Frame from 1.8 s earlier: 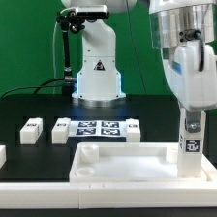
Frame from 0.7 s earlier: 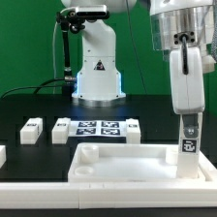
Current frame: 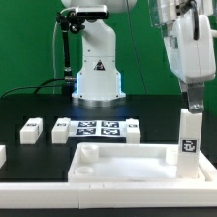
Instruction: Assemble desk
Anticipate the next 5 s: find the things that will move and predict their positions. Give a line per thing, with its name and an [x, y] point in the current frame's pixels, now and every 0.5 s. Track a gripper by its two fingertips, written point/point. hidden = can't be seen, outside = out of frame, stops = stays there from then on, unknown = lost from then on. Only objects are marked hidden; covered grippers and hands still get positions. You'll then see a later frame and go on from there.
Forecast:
gripper: [190, 103]/[197, 110] [189, 103]/[196, 110] [199, 87]/[215, 90] [193, 93]/outside [171, 111]/[209, 111] [167, 113]/[204, 111] [132, 120]/[165, 118] [121, 122]/[152, 122] [119, 127]/[149, 128] [118, 131]/[148, 132] [118, 131]/[148, 133]

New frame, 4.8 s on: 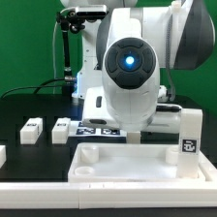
white desk leg: [133, 131] [133, 131] [133, 131] [133, 131] [131, 124] [111, 104] [107, 100] [100, 91] [96, 105] [96, 109] [85, 115]
gripper: [118, 131]/[147, 132] [121, 133]/[149, 135] [123, 134]/[146, 136] [128, 134]/[141, 135] [124, 123]/[137, 124] [96, 98]/[110, 98] [101, 95]/[116, 95] [87, 79]/[103, 77] [83, 86]/[101, 85] [87, 88]/[105, 88] [71, 90]/[90, 91]

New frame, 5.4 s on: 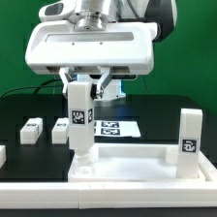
white desk top: [137, 165] [136, 165] [136, 164] [135, 163] [135, 163] [135, 163] [135, 163] [135, 163] [135, 163] [134, 163] [133, 162]
white desk leg: [190, 144] [189, 144] [188, 143] [187, 142] [187, 142] [187, 142] [187, 142] [187, 142] [187, 142] [187, 141] [189, 139]
white desk leg: [81, 120] [83, 129] [84, 136] [85, 140] [85, 140] [85, 140] [85, 140] [85, 140] [85, 140] [84, 140] [88, 141]
gripper: [73, 96]/[91, 96] [74, 106]/[92, 107] [78, 114]/[96, 115] [77, 118]/[95, 119] [67, 118]/[105, 121] [66, 117]/[107, 120] [60, 111]/[100, 113] [66, 112]/[107, 112] [73, 118]/[96, 118] [77, 118]/[91, 120] [88, 120]/[86, 123]

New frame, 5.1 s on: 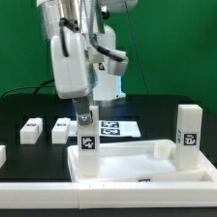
white desk top: [132, 162] [132, 162] [132, 162] [132, 162] [133, 162] [139, 165] stops
white desk leg: [189, 138] [189, 138] [189, 138] [189, 138] [189, 139] [194, 143] [195, 145] stops
gripper: [88, 120]/[86, 123] [88, 116]/[95, 123] [81, 120]/[107, 124] [70, 123]/[112, 123] [82, 123]/[100, 124] [86, 123]/[96, 126] [92, 123]/[92, 127] [83, 122]/[105, 127] [76, 125]/[112, 126] [71, 130]/[109, 127] [81, 128]/[99, 129]

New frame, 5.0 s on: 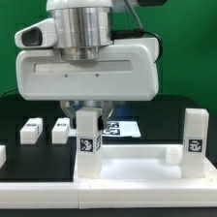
white desk top: [140, 165] [140, 165] [140, 165] [140, 165] [140, 165] [140, 165] [141, 165] [141, 165] [141, 164] [140, 162] [139, 161]
gripper: [81, 128]/[99, 129] [87, 126]/[93, 131] [90, 126]/[91, 132] [76, 127]/[109, 131] [67, 130]/[111, 128] [64, 131]/[105, 127] [75, 129]/[94, 129] [82, 125]/[92, 129] [90, 125]/[89, 131] [91, 125]/[87, 131] [93, 124]/[83, 130]

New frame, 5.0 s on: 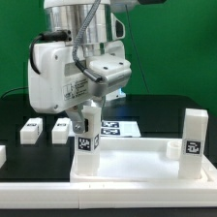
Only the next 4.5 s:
white desk top: [139, 161] [136, 165] [136, 165] [136, 165] [136, 165] [136, 165] [140, 165] stops
gripper: [93, 124]/[83, 130] [101, 122]/[79, 134] [112, 101]/[90, 110] [115, 101]/[101, 110] [120, 99]/[116, 110] [128, 107]/[127, 117] [148, 133]/[151, 141] [144, 132]/[147, 139] [129, 141]/[131, 148] [125, 151]/[128, 158]

